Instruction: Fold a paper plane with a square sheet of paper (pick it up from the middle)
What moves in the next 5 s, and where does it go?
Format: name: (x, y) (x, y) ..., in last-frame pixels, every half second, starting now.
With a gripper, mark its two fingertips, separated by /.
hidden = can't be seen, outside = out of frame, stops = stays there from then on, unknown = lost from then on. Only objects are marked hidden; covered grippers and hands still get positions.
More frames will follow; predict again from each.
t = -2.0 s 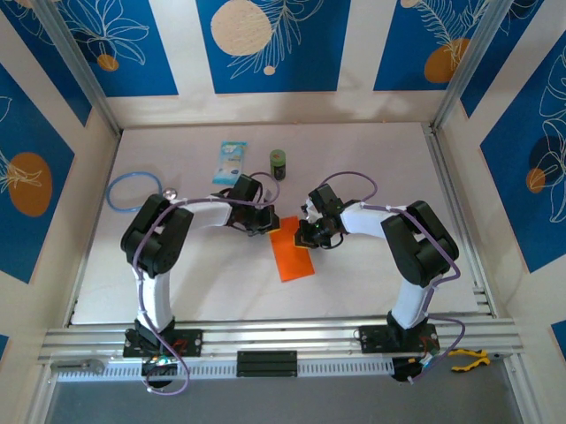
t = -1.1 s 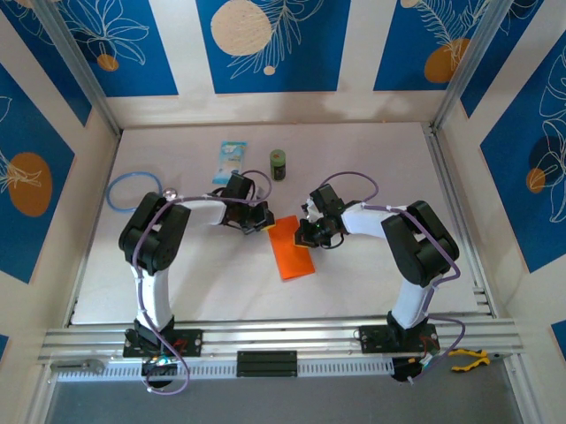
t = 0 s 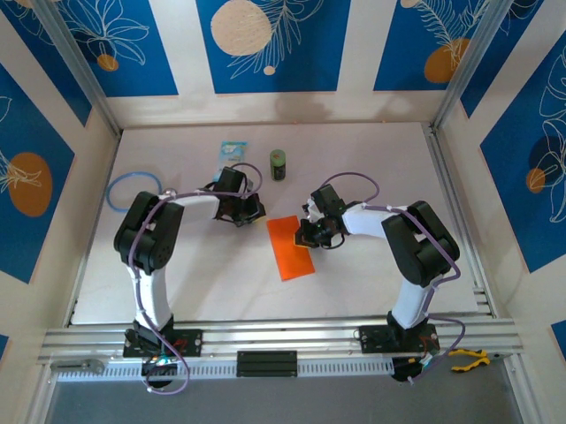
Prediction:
robot's left gripper: (263, 215)/(264, 215) (281, 232)/(282, 231) (281, 259)/(282, 259) (287, 265)/(288, 265) (284, 276)/(285, 276) (277, 277)/(279, 277) (276, 230)/(278, 229) stops
robot's right gripper: (298, 244)/(298, 244) (299, 244)/(299, 244) (299, 244)/(299, 244) (299, 244)/(299, 244) (300, 245)/(300, 245) (300, 245)/(300, 245) (303, 227)/(309, 230) (311, 249)/(320, 254) (307, 264)/(316, 270) stops

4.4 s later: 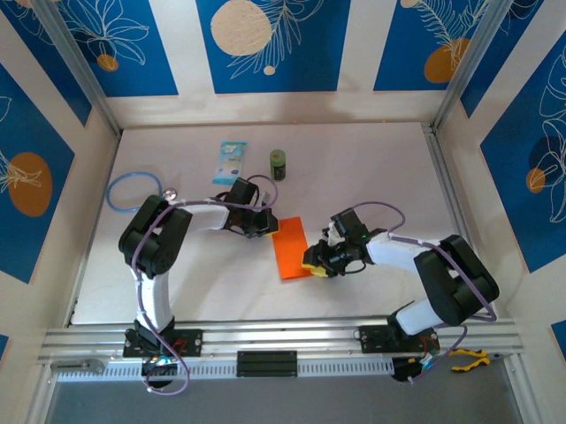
robot's left gripper: (276, 230)/(277, 230) (277, 230)/(278, 229) (277, 230)/(278, 229) (277, 229)/(279, 229) (279, 226)/(281, 225) (278, 216)/(286, 215) (271, 218)/(278, 218) (281, 251)/(283, 251) (280, 255)/(282, 255) (281, 246)/(290, 251) (285, 257)/(295, 273)
robot's right gripper: (304, 264)/(313, 270) (308, 260)/(317, 266) (304, 260)/(313, 266) (299, 248)/(307, 253) (299, 245)/(304, 249) (301, 245)/(303, 247) stops

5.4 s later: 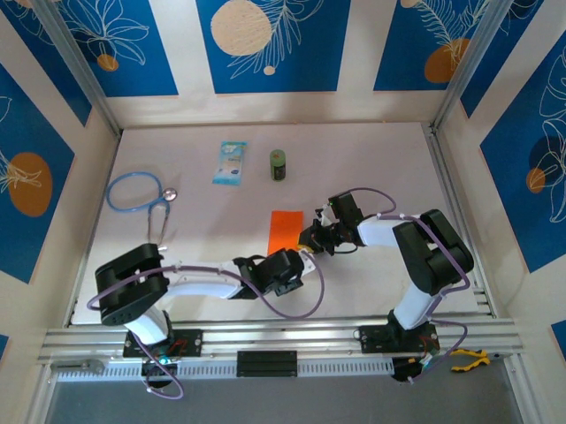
orange sheet of paper: (285, 241) (285, 241) (286, 240) (287, 243) (292, 246) (295, 248) stops
robot's left gripper: (287, 258)/(296, 276) (289, 254)/(297, 270) (292, 259)/(295, 263) (294, 260)/(294, 260) (299, 257)/(299, 258) (309, 256)/(309, 256) (308, 256)/(308, 256) (306, 257)/(307, 257) (298, 256)/(298, 256) (293, 253)/(293, 253) (289, 254)/(290, 254)
robot's right gripper: (298, 244)/(298, 245) (297, 245)/(298, 245) (298, 244)/(299, 245) (305, 239)/(309, 243) (329, 243)/(333, 246) (327, 253)/(327, 253) (314, 261)/(314, 261) stops

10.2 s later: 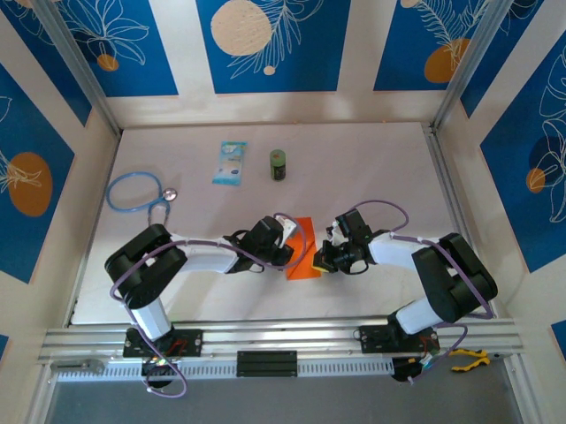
robot's right gripper: (315, 265)/(315, 265) (315, 265)/(315, 265) (317, 263)/(317, 263) (306, 250)/(306, 250) (299, 246)/(299, 246) (303, 253)/(303, 253) (308, 243)/(308, 243) (311, 245)/(311, 245) (310, 245)/(310, 245) (323, 238)/(323, 238) (308, 244)/(308, 244)

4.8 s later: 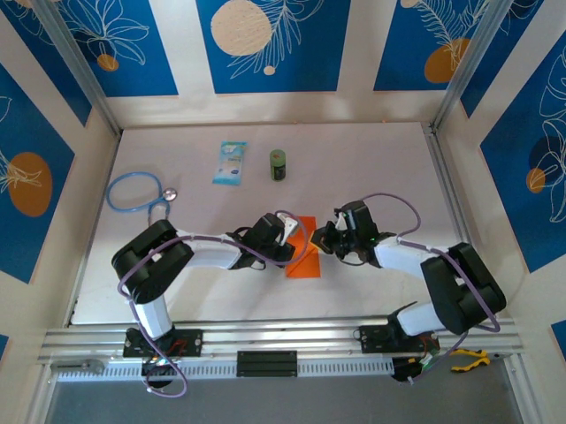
robot's left gripper: (290, 250)/(291, 251) (290, 250)/(291, 251) (289, 250)/(292, 252) (292, 244)/(295, 245) (304, 260)/(305, 260) (304, 265)/(305, 265) (300, 270)/(301, 270) (293, 276)/(293, 276) (291, 273)/(292, 273) (303, 261)/(304, 261) (300, 265)/(301, 265)

